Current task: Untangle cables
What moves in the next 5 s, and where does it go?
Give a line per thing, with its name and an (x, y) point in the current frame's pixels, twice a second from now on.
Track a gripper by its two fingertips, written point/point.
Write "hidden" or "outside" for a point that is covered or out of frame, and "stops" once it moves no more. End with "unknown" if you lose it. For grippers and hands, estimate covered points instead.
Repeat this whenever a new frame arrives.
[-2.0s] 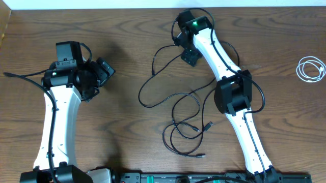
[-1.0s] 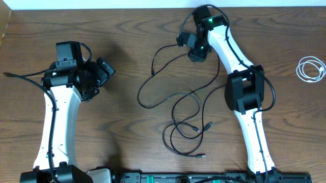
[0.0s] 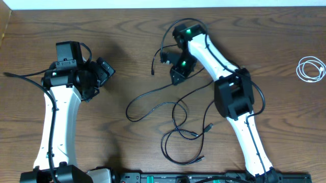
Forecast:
long black cable: (175, 108) (175, 108) (175, 108) (175, 108) (176, 107) (176, 106) (178, 96) (177, 97) (177, 111) (170, 113) (163, 114)
short black cable: (197, 100) (197, 100) (197, 100) (197, 99) (197, 98) (197, 97) (191, 90) (187, 89) (186, 101) (189, 100) (191, 99)
robot's right gripper: (175, 82)/(179, 78) (181, 59)/(197, 58) (195, 65)/(207, 70) (202, 66)/(208, 71) (207, 70)/(207, 70) (205, 62)/(205, 62) (188, 39)/(188, 39) (189, 50)/(189, 50) (185, 83)/(185, 83) (168, 110)/(168, 110) (162, 116)/(166, 94)

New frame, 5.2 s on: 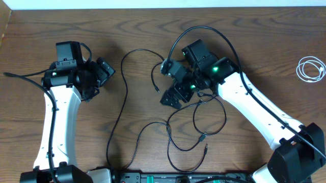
long black cable: (160, 115) (160, 115) (160, 115) (160, 115) (160, 115) (160, 115) (160, 116) (158, 118) (157, 115) (152, 107) (144, 105)
short black cable: (192, 98) (192, 98) (192, 98) (192, 98) (192, 99) (192, 100) (192, 103) (191, 107) stops
robot's right gripper: (161, 102)/(174, 84) (179, 90)/(185, 82) (187, 96)/(195, 86) (198, 96)/(206, 89) (208, 102)/(216, 95) (209, 102)/(217, 96) (209, 110)/(213, 107) (209, 111)/(212, 108) (208, 104)/(208, 104) (196, 67)/(196, 67) (164, 54)/(164, 54)

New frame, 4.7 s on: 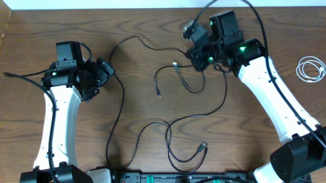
long black cable: (150, 104) (140, 105) (137, 117) (141, 114) (146, 111) (150, 109) stops
short black cable: (191, 107) (191, 107) (191, 107) (191, 107) (191, 107) (191, 107) (191, 107) (190, 106) (188, 102) stops
robot's right gripper: (183, 53)/(183, 53) (150, 65)/(150, 65) (131, 89)/(133, 85) (135, 85)/(140, 79) (161, 80)/(168, 77) (194, 80)/(215, 79) (190, 104)/(196, 105) (198, 117)/(204, 121) (197, 111)/(204, 118) (189, 117)/(196, 123) (191, 109)/(197, 115)

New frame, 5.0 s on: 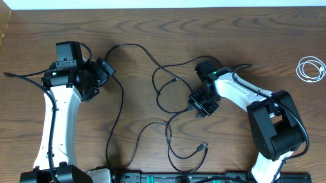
long black cable: (150, 109) (150, 109) (150, 109) (150, 109) (150, 109) (157, 107) (163, 103) (168, 101) stops
short black cable: (187, 101) (187, 101) (187, 101) (187, 101) (189, 101) (198, 87) (219, 60) (234, 53) (219, 53) (214, 49) (212, 42)
robot's right gripper: (191, 109)/(197, 115) (195, 110)/(199, 114) (206, 108)/(210, 112) (209, 105)/(211, 107) (219, 109)/(219, 109) (224, 74)/(224, 74) (243, 24)/(243, 24) (250, 13)/(250, 13) (242, 10)/(242, 10) (264, 9)/(264, 9) (227, 49)/(243, 44)

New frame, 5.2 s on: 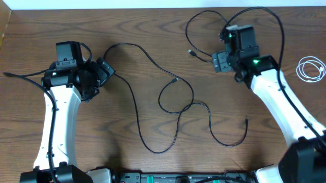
short black cable: (212, 40) (212, 40) (212, 40) (212, 40) (216, 41) (228, 44) (220, 50) (215, 58) (213, 67) stops
robot's right gripper: (216, 58)/(239, 51) (209, 65)/(229, 60) (210, 64)/(224, 51) (207, 65)/(220, 50) (212, 62)/(218, 55) (215, 62)/(215, 62) (205, 46)/(205, 46) (220, 39)/(220, 39) (214, 69)/(215, 68) (203, 79)/(214, 72) (193, 92)/(203, 85)

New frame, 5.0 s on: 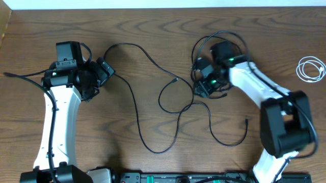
short black cable: (213, 70) (211, 69) (210, 69) (210, 69) (210, 69) (210, 69) (210, 69) (210, 69) (213, 67) (216, 66) (218, 65)
robot's right gripper: (193, 92)/(203, 85) (196, 91)/(197, 90) (195, 93)/(203, 85) (197, 99)/(206, 90) (203, 98)/(209, 93) (202, 101)/(212, 91) (197, 95)/(205, 88) (198, 94)/(203, 90) (199, 91)/(199, 91) (204, 69)/(204, 69) (247, 46)/(247, 46)

